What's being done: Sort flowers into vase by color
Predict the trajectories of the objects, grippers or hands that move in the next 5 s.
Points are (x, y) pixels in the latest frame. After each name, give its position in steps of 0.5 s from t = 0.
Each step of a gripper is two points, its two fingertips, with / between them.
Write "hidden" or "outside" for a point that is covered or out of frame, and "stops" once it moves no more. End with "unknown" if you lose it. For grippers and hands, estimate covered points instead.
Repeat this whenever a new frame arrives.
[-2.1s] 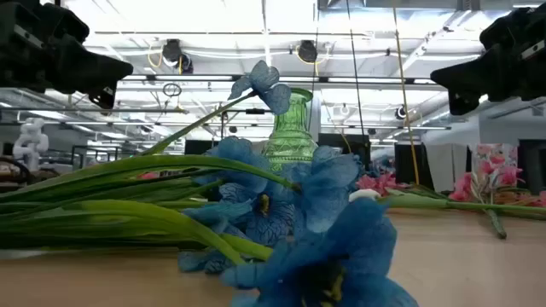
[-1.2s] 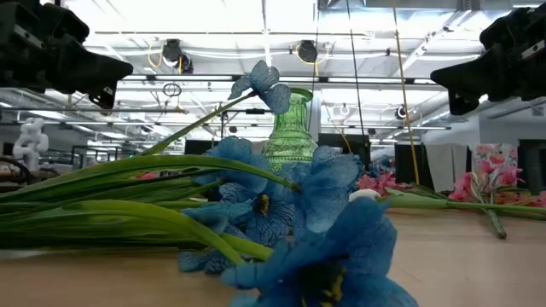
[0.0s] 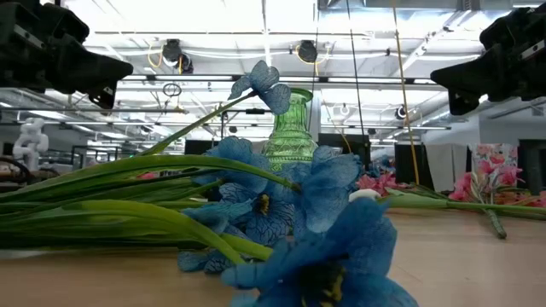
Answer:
robot's left gripper: (132, 76)/(131, 75) (132, 76)/(131, 75) (132, 76)/(131, 75) (132, 76)/(131, 75) (132, 76)/(131, 75) (132, 76)/(131, 75) (132, 76)/(131, 75) (132, 76)/(131, 75) (137, 51)/(136, 50) outside outside

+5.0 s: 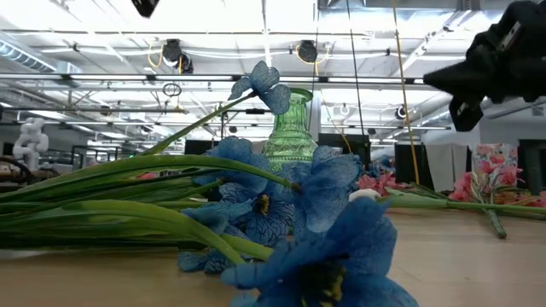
robot's left gripper: outside (201, 1)/outside (201, 7)/(200, 5) (189, 38)/(189, 37) (188, 102)/(190, 96) (195, 121)/(200, 114) (177, 135)/(182, 129) (177, 171)/(185, 169) (181, 187)/(193, 191) (183, 204)/(190, 208) (193, 198)/(195, 198)
robot's right gripper: (424, 77)/(424, 77) outside (374, 1)/(374, 1) (361, 74)/(361, 74) (364, 85)/(364, 85) (368, 81)/(368, 81) (363, 85)/(363, 85) (357, 90)/(357, 90) stops

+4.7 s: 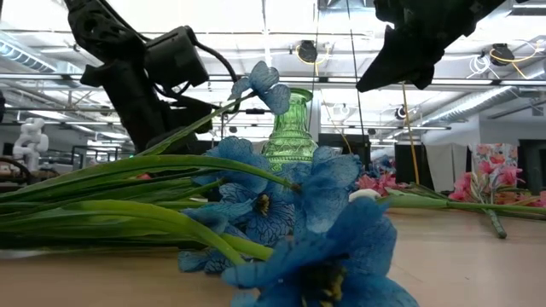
small blue flower bunch: hidden hidden hidden hidden (224, 36) (171, 19) (171, 14) (190, 12) (189, 12) (193, 17) (205, 24)
robot's left gripper: (185, 207)/(191, 210) (197, 190)/(198, 189) (198, 156)/(198, 156) (204, 98)/(204, 96) (222, 49)/(222, 47) outside outside outside outside outside outside
robot's right gripper: (357, 90)/(357, 90) (358, 90)/(358, 90) (358, 90)/(358, 90) (358, 89)/(358, 89) (350, 79)/(350, 79) (350, 78)/(350, 78) (342, 89)/(342, 89) (310, 33)/(310, 33) (303, 5)/(303, 5) outside outside

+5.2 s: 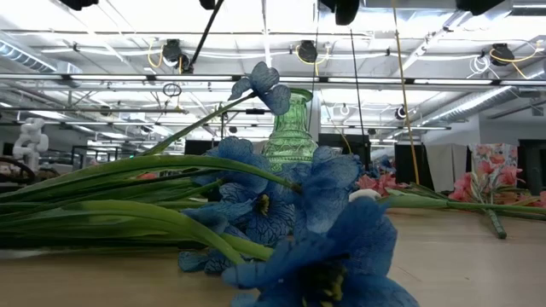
small blue flower bunch: (209, 27) (218, 27) (228, 27) (240, 28) (253, 28) (258, 29) stops
robot's left gripper: outside outside outside outside outside outside outside outside (239, 7)/outside (207, 61)/(199, 49) (199, 75)/(192, 69)

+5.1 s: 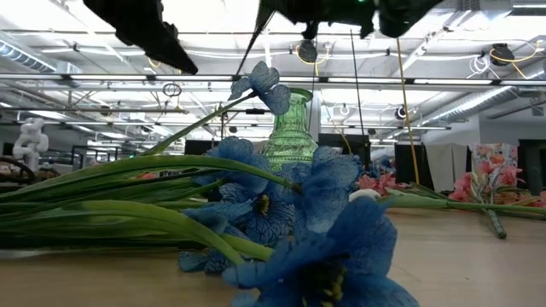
small blue flower bunch: (258, 27) (240, 49) (239, 55) (226, 52) (220, 56) (216, 69) (209, 81) (196, 96) stops
robot's left gripper: (196, 79)/(189, 74) (188, 102)/(182, 103) (189, 102)/(184, 103) (183, 107)/(178, 108) (176, 100)/(170, 99) (176, 100)/(170, 99) (176, 100)/(170, 99) (176, 100)/(170, 99) (174, 100)/(167, 97) (174, 63)/(165, 50) (186, 32)/(177, 17)
robot's right gripper: (261, 4)/(261, 4) (236, 49)/(237, 49) (233, 53)/(233, 53) (225, 55)/(226, 55) (217, 63)/(217, 63) (215, 72)/(215, 72) (211, 84)/(214, 86) (209, 77)/(219, 85) (253, 64)/(262, 71) (335, 66)/(342, 76) (388, 148)/(390, 138)

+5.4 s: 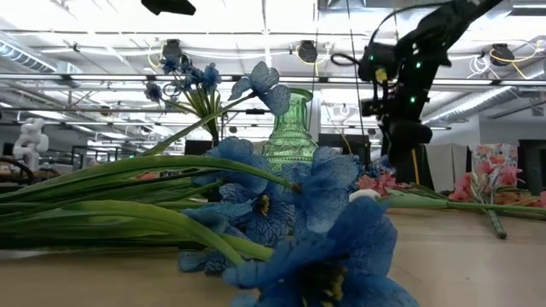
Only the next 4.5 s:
small blue flower bunch: (391, 173) (391, 173) (387, 170) (381, 165) (352, 114) (324, 64) (300, 24) (289, 24) (282, 26) (249, 58)
robot's left gripper: (197, 18)/(187, 7) (196, 21)/(186, 11) (196, 21)/(186, 11) (196, 21)/(186, 11) (196, 22)/(186, 12) (193, 53)/(185, 48) (201, 92)/(208, 81) (189, 123)/(201, 118) (193, 133)/(204, 126) (187, 143)/(194, 137)
robot's right gripper: (387, 171)/(382, 163) (395, 196)/(389, 189) (399, 205)/(394, 202) (409, 185)/(409, 185) (407, 143)/(407, 143) outside (295, 4)/(295, 5) (288, 19)/(288, 20) (275, 33)/(275, 34) (242, 73)/(242, 74)

